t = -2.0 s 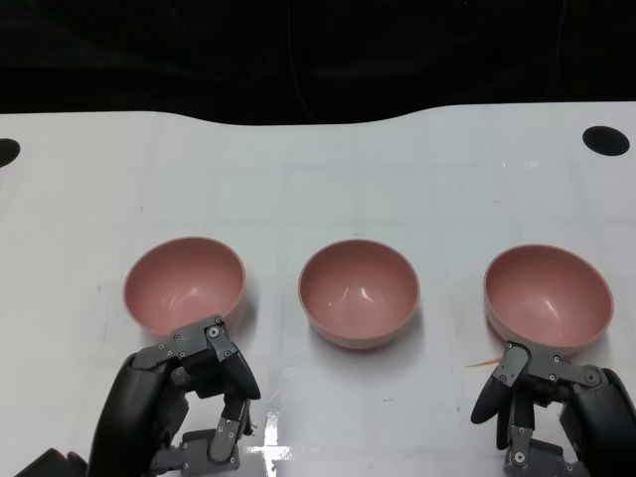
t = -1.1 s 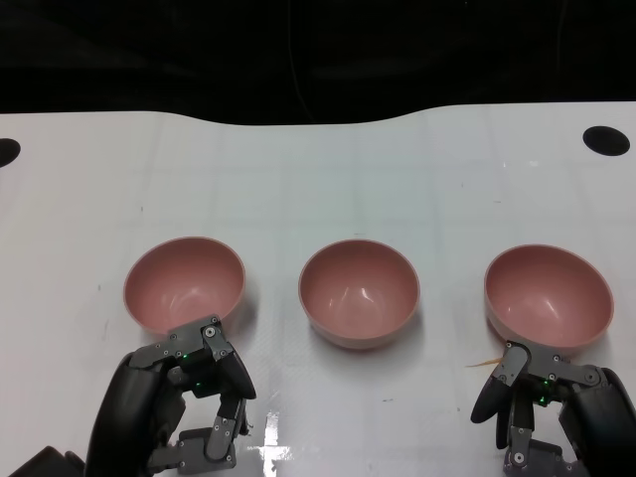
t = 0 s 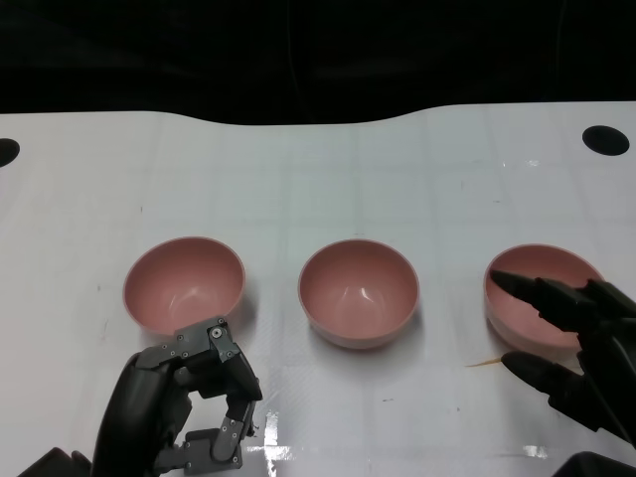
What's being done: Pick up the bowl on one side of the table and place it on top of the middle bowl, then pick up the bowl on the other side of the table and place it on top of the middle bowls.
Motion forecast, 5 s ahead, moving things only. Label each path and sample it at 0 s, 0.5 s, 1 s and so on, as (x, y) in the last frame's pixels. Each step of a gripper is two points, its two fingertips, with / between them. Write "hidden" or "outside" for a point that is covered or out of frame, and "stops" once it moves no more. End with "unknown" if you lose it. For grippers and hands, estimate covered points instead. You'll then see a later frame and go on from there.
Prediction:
pink bowl: (549, 299) (549, 299) (549, 299) (552, 290) (531, 250) (448, 223) (372, 241) (363, 276) stops
right gripper: (502, 358)/(490, 273) (515, 353)/(508, 249) (521, 366)/(513, 274) (513, 350)/(506, 288) (488, 309)/(489, 267) (420, 288)/(423, 252) (362, 308)/(358, 274) (354, 340)/(336, 298) (358, 339)/(328, 275) (386, 347)/(356, 271) (434, 377)/(399, 320)

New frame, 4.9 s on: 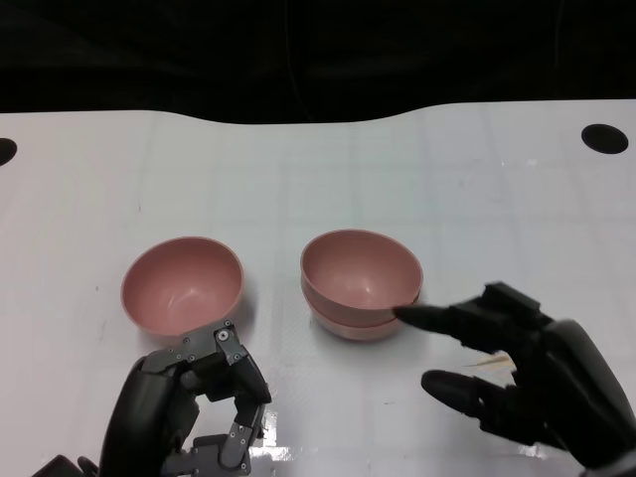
pink bowl: (185, 291) (185, 291) (185, 291) (185, 291) (185, 291) (189, 287) (225, 258) (302, 201) (347, 210) (367, 260) (368, 272)
left gripper: (257, 397)/(269, 402) (247, 379)/(264, 379) (268, 373)/(270, 273) (243, 365)/(253, 283) (218, 357)/(235, 292) (209, 346)/(222, 300) (244, 317)/(245, 283) (313, 271)/(314, 238) (345, 280)/(351, 248) (346, 312)/(372, 285) (343, 332)/(399, 253)
right gripper: (421, 379)/(393, 311) (487, 369)/(427, 357) (514, 384)/(459, 410) (511, 383)/(458, 411) (508, 382)/(456, 412) (505, 382)/(454, 413) (502, 383)/(452, 414) stops

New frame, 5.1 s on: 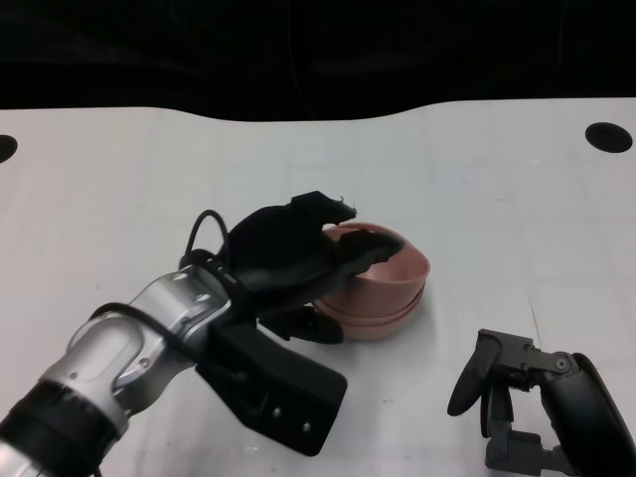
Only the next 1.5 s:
left gripper: (343, 336)/(404, 244) (327, 329)/(356, 208) (308, 334)/(306, 259) (273, 359)/(288, 332)

